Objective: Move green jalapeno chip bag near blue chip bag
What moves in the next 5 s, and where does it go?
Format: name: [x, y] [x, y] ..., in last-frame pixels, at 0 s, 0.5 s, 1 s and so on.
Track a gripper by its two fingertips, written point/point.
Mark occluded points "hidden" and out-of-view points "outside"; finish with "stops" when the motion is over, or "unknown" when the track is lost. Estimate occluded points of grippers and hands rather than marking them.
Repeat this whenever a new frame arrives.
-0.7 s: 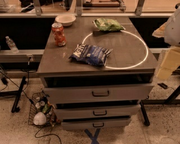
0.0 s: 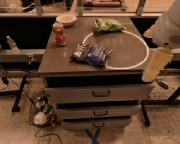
robot gripper: [146, 79]/[144, 35] [128, 62]/[128, 25] [111, 45]/[112, 15] [111, 41]/[114, 10] [109, 39]/[114, 8] [105, 33]/[115, 11] [101, 31]/[113, 14] [98, 30]/[109, 17] [99, 28]/[106, 20] [102, 26]/[105, 23] [103, 26]/[105, 24]

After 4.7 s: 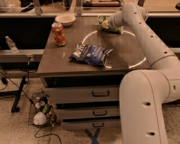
green jalapeno chip bag: [110, 25] [110, 27] [109, 29] [108, 31] [108, 33] [109, 35] [108, 38] [108, 40] [108, 40] [109, 39] [109, 38]
robot gripper: [103, 26]/[104, 23] [103, 27]/[105, 24] [104, 27]/[105, 25] [104, 29]/[105, 26] [104, 31]/[105, 28] [104, 34]/[105, 31] [105, 36]/[106, 33] [105, 38]/[106, 34] [102, 41]/[104, 34] [103, 42]/[108, 29] [110, 38]/[117, 23]

